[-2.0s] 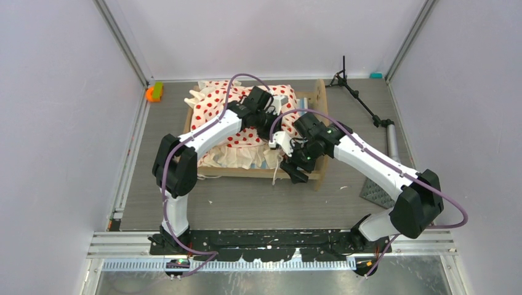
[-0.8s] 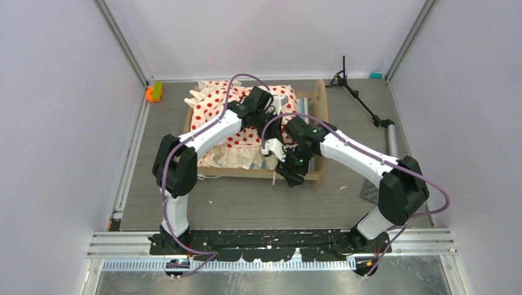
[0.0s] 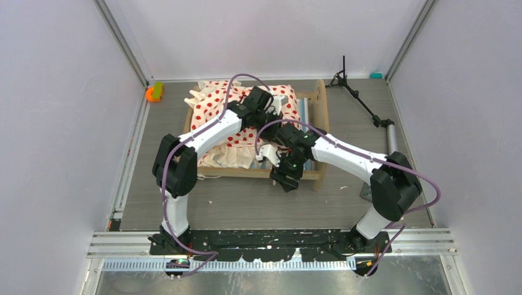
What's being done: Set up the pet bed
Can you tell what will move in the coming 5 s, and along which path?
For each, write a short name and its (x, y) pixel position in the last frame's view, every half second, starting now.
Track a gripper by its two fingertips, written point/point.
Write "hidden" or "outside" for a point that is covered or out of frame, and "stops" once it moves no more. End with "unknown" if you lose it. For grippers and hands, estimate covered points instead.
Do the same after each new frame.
robot's left gripper: (282, 143)/(283, 143) (282, 143)/(282, 143) (282, 143)/(283, 143) (279, 144)/(279, 145) (275, 142)/(275, 143) (266, 135)/(267, 136) (261, 130)/(261, 131) stops
robot's right gripper: (286, 190)/(288, 177) (283, 179)/(286, 162) (283, 171)/(290, 155) (287, 165)/(299, 154) (284, 174)/(294, 156) (281, 180)/(286, 161) (276, 161)/(282, 151) (280, 158)/(287, 141) (278, 168)/(281, 152) (272, 168)/(274, 151) (271, 166)/(274, 149)

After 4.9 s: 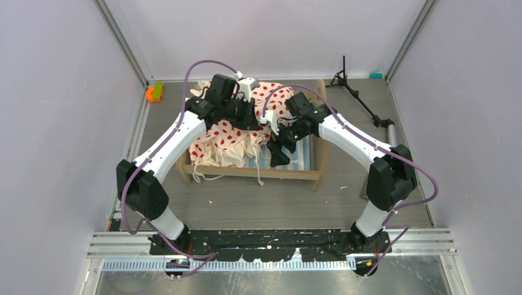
robot's right gripper: (271, 166)/(274, 149) (275, 161)/(277, 155) (281, 153)/(281, 153) (281, 161)/(281, 161) (280, 169)/(280, 169) (280, 165)/(285, 146) (281, 178)/(280, 157) (277, 179)/(275, 159) (276, 188)/(273, 173) (277, 186)/(273, 175) (277, 190)/(273, 177)

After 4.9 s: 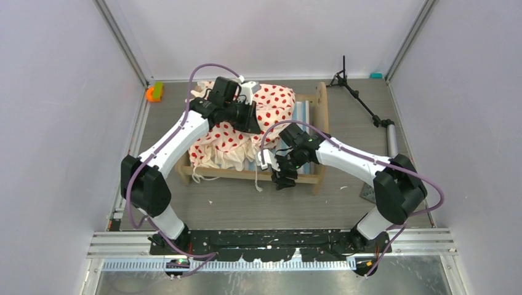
robot's left gripper: (259, 131)/(260, 132) (259, 131)/(260, 132) (259, 131)/(260, 132) (260, 132)/(260, 132) (262, 137)/(263, 137) (263, 137)/(263, 137) (263, 137)/(263, 137) (263, 137)/(263, 137) (263, 140)/(264, 140) (264, 142)/(265, 142) (267, 147)/(268, 147)
robot's right gripper: (277, 189)/(274, 177) (275, 188)/(272, 172) (275, 190)/(272, 175) (276, 192)/(272, 178) (276, 190)/(273, 176) (276, 184)/(274, 167) (276, 188)/(273, 175) (277, 188)/(273, 176) (274, 190)/(272, 178) (273, 188)/(272, 173) (274, 183)/(275, 166)

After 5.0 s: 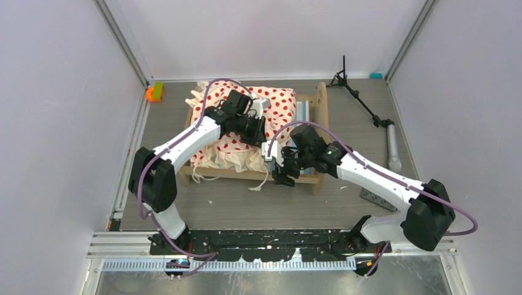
robot's left gripper: (267, 148)/(268, 148) (267, 148)/(268, 148) (268, 148)/(268, 148) (267, 148)/(268, 149) (267, 149)/(268, 149) (273, 156)/(274, 156) (279, 163)/(288, 167) (275, 161)/(288, 173) (269, 161)/(280, 175) (287, 179)/(293, 195) (289, 178)/(293, 191)
robot's right gripper: (274, 182)/(275, 165) (277, 192)/(276, 176) (278, 195)/(275, 182) (276, 196)/(274, 183) (274, 188)/(273, 172) (276, 173)/(281, 154) (287, 172)/(296, 153) (304, 158)/(323, 140) (322, 145)/(346, 134) (339, 144)/(363, 135) (342, 149)/(366, 139)

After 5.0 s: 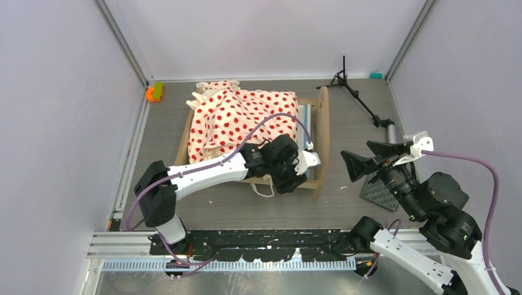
wooden pet bed frame: (255, 139) (257, 143) (253, 134) (245, 122) (243, 121) (242, 118) stops
large red polka-dot cushion with ties: (243, 133) (241, 137) (233, 130) (223, 120) (221, 120) stops
robot's left gripper: (289, 179)/(293, 191) (295, 184)/(296, 185) (299, 165)/(300, 167) (292, 132)/(293, 134) (289, 126)/(291, 128) (290, 121)/(292, 123) stops
robot's right gripper: (342, 149)/(365, 140) (344, 154)/(367, 146) (341, 158)/(363, 154) (314, 153)/(324, 154) (301, 148)/(306, 152) (290, 145)/(293, 150) (282, 136)/(284, 141) (279, 132)/(280, 138) (274, 130)/(275, 135) (278, 139)/(278, 141) (284, 147)/(287, 152)

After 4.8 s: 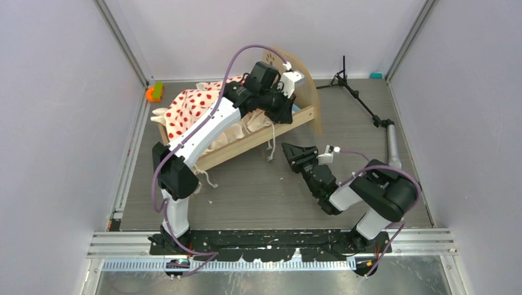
wooden pet bed frame: (241, 114) (241, 114) (241, 115) (241, 115) (241, 115) (242, 117) (245, 129) (247, 138) stops
large red polka-dot cushion with ties: (219, 117) (219, 117) (219, 117) (219, 117) (219, 117) (219, 119) (223, 129) (228, 138) stops
robot's left gripper: (291, 119)/(293, 121) (291, 120)/(293, 122) (291, 121)/(293, 123) (291, 122)/(293, 123) (291, 122)/(293, 123) (291, 122)/(293, 123) (296, 142)/(297, 143) (296, 156)/(298, 158) (295, 158)/(297, 161) (294, 134)/(301, 139) (286, 145)/(297, 152)
robot's right gripper: (283, 143)/(284, 148) (283, 151)/(291, 151) (281, 147)/(291, 145) (271, 143)/(282, 139) (263, 140)/(273, 135) (272, 139)/(272, 139) (293, 149)/(293, 149) (300, 165)/(300, 165) (304, 175)/(304, 175) (307, 175)/(307, 175) (308, 176)/(308, 176)

